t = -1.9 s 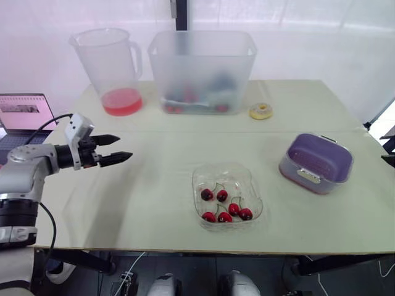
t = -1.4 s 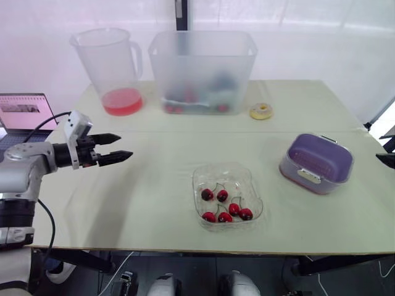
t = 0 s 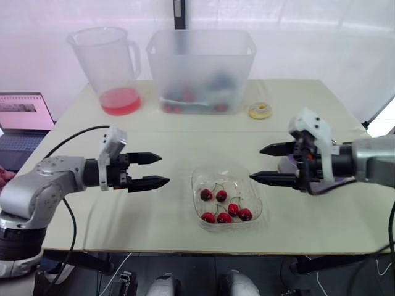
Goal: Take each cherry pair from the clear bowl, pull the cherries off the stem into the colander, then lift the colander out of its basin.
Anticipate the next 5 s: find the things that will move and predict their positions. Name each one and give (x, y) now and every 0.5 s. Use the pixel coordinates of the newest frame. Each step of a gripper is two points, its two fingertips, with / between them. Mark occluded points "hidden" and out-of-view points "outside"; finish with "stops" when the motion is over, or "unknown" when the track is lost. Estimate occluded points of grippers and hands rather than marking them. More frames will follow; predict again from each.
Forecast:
red cherry: (222, 195) (222, 195) (222, 195) (222, 195) (226, 186) (235, 122) (222, 117) (209, 113) (207, 121) (211, 124) (216, 126)
red cherry: (207, 195) (207, 195) (207, 195) (207, 195) (209, 192) (213, 130) (201, 126) (188, 122) (188, 128) (192, 131) (196, 133)
green forked cherry stem: (218, 187) (218, 187) (218, 187) (218, 187) (218, 178) (225, 111) (213, 107) (201, 102) (200, 108) (204, 110) (210, 112)
left gripper: (162, 158)/(170, 179) (163, 159)/(172, 182) (165, 154)/(175, 176) (165, 150)/(177, 172) (167, 145)/(178, 166) (181, 114)/(188, 127) (195, 101)/(202, 107) (210, 87)/(215, 87) (210, 90)/(213, 91) (216, 92)/(218, 93) (222, 93)/(225, 94)
right gripper: (259, 152)/(249, 176) (226, 179)/(219, 200) (225, 184)/(219, 201) (225, 190)/(220, 200) (230, 180)/(225, 191) (239, 115)/(235, 130) (225, 110)/(221, 126) (212, 105)/(207, 121) (212, 111)/(207, 131) (212, 115)/(207, 132) (212, 119)/(206, 131)

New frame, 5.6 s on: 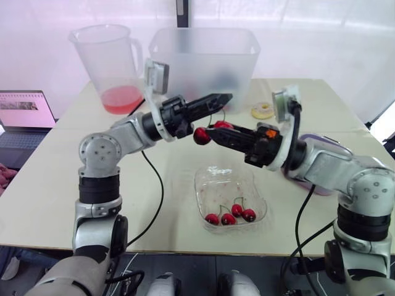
red cherry: (223, 129) (227, 130) (239, 136) (281, 136) (323, 152) (305, 168) hidden hidden hidden hidden hidden
red cherry: (202, 136) (204, 137) (205, 138) (202, 133) (199, 144) (201, 146) (204, 143) (205, 144) (212, 143) (248, 138) (285, 132)
green forked cherry stem: (217, 114) (219, 116) (219, 119) (214, 117) (210, 128) (212, 130) (216, 127) (217, 128) (217, 128) (215, 129) (214, 129)
left gripper: (230, 95)/(233, 96) (233, 97)/(235, 98) (233, 98)/(236, 99) (228, 92)/(230, 94) (225, 108)/(227, 109) (227, 110)/(230, 112) (232, 106)/(234, 108) stops
right gripper: (213, 125)/(205, 131) (217, 125)/(210, 130) (230, 131)/(223, 136) (271, 131)/(264, 136) (315, 148)/(309, 151) (320, 126)/(297, 134) (227, 132)/(220, 148) (204, 136)/(196, 145) (210, 138)/(204, 145) (246, 133)/(240, 139) (283, 128)/(276, 134)

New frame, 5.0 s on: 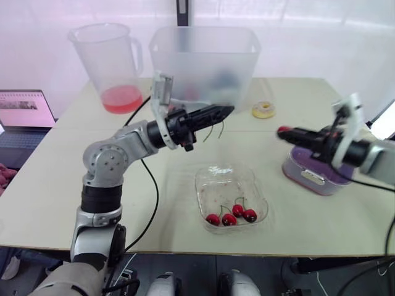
green forked cherry stem: (214, 129) (191, 144) (169, 158) (147, 172) (128, 182) stops
left gripper: (232, 107)/(235, 108) (207, 124)/(210, 125) (182, 141)/(185, 142) (157, 157)/(159, 158) (127, 163)/(132, 164) (102, 138)/(118, 142) (135, 155)/(146, 170) (154, 163)/(162, 185) (154, 158)/(163, 180) (157, 153)/(167, 175) (160, 155)/(170, 176)
right gripper: (283, 128)/(276, 134) (269, 129)/(266, 144) (255, 129)/(255, 153) (240, 130)/(241, 162) (223, 133)/(223, 166) (233, 143)/(231, 173) (239, 178)/(235, 200) (242, 202)/(241, 218) (240, 203)/(248, 215) (239, 198)/(246, 207) (243, 201)/(240, 212)

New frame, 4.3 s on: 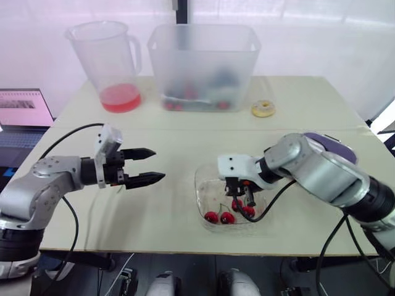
red cherry: (248, 212) (248, 212) (248, 212) (233, 200) (225, 196) (222, 195) (223, 194) (228, 165) (232, 125) (224, 122) (218, 121)
red cherry: (237, 205) (237, 205) (237, 205) (222, 194) (215, 197) (212, 198) (212, 198) (214, 170) (217, 132) (210, 130) (206, 130)
green forked cherry stem: (243, 198) hidden hidden hidden (209, 189) (209, 189) (209, 188) (212, 158) (215, 118) (207, 117) (202, 118)
left gripper: (156, 153)/(165, 175) (159, 154)/(169, 176) (162, 157)/(172, 178) (163, 157)/(172, 178) (165, 154)/(174, 176) (168, 152)/(176, 175) (169, 154)/(176, 176) (174, 135)/(184, 151) (185, 108)/(197, 117) (203, 107)/(209, 110) (206, 108)/(209, 109)
right gripper: (238, 199)/(251, 207) (242, 197)/(238, 208) (246, 206)/(243, 216) (228, 197)/(242, 206) (226, 191)/(227, 205) (224, 188)/(220, 203) (224, 188)/(219, 200) (229, 158)/(224, 171) (233, 118)/(229, 133) (225, 113)/(220, 129) (219, 113)/(215, 129)

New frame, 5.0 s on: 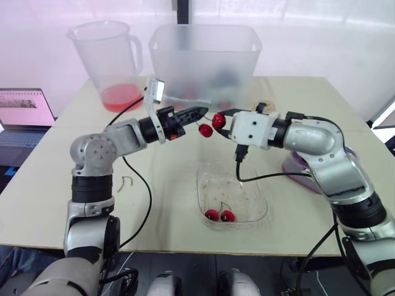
red cherry: (218, 121) (214, 126) (220, 142) (226, 152) (233, 157) (243, 165) (291, 167) (331, 170) hidden hidden hidden
red cherry: (206, 130) (201, 134) (205, 148) (211, 156) (212, 157) (213, 157) (209, 156) (207, 153) (212, 147) (215, 145) (225, 146)
green forked cherry stem: (202, 118) (198, 121) (204, 134) (211, 142) (213, 142) (216, 142) (212, 141) (209, 139) (214, 134) (218, 132) (219, 133)
left gripper: (206, 108)/(209, 109) (204, 111)/(206, 112) (212, 125)/(214, 127) (220, 134)/(221, 135) (221, 134)/(223, 136) (222, 135)/(223, 136) (216, 134)/(218, 135) (213, 131)/(215, 132) (218, 124)/(220, 126) (221, 121)/(223, 122) (223, 124)/(226, 126)
right gripper: (219, 113)/(215, 129) (237, 111)/(227, 131) (229, 125)/(220, 144) (218, 142)/(213, 156) (224, 153)/(220, 163) (234, 162)/(231, 170) (283, 162)/(279, 166) (325, 147)/(314, 154) (274, 126)/(261, 146) (206, 131)/(200, 155) (214, 136)/(207, 151)

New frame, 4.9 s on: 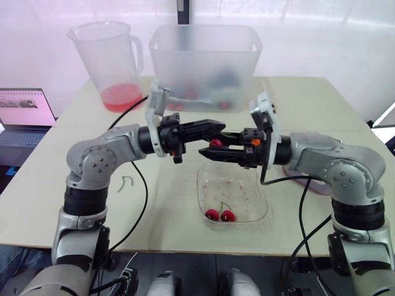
red cherry: (217, 147) (260, 145) (303, 143) (325, 154) (319, 171) (319, 171) (319, 171) (319, 171) hidden hidden hidden
green forked cherry stem: (220, 133) (218, 134) (217, 135) (215, 136) (195, 140) (153, 157) (134, 173) stops
left gripper: (223, 124)/(226, 126) (222, 125)/(224, 126) (220, 125)/(222, 127) (218, 126)/(220, 127) (197, 130)/(200, 131) (155, 148)/(157, 149) (125, 156)/(132, 157) (134, 149)/(143, 161) (170, 161)/(171, 191) (169, 167)/(171, 198) (167, 161)/(170, 191)
right gripper: (205, 136)/(198, 151) (249, 137)/(242, 148) (293, 139)/(286, 146) (325, 140)/(313, 148) (302, 131)/(293, 151) (250, 122)/(256, 151) (241, 128)/(245, 157) (245, 139)/(245, 168) (243, 171)/(238, 196) (232, 196)/(226, 214) (228, 201)/(222, 213)

